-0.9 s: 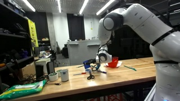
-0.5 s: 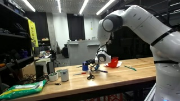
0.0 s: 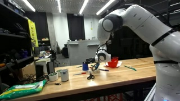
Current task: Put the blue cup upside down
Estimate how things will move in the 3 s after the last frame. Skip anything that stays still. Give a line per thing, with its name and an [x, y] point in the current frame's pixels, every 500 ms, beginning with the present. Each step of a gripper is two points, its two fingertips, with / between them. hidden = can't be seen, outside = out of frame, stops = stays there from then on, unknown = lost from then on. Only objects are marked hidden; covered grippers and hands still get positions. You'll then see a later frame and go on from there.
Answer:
purple marker: [104, 70] [105, 68] [106, 68] stops
gripper: [86, 60]/[83, 63] [86, 57]/[83, 60] [86, 55]/[83, 59] [86, 55]/[83, 59] [85, 55]/[83, 59] [85, 52]/[82, 55] [87, 46]/[84, 50]

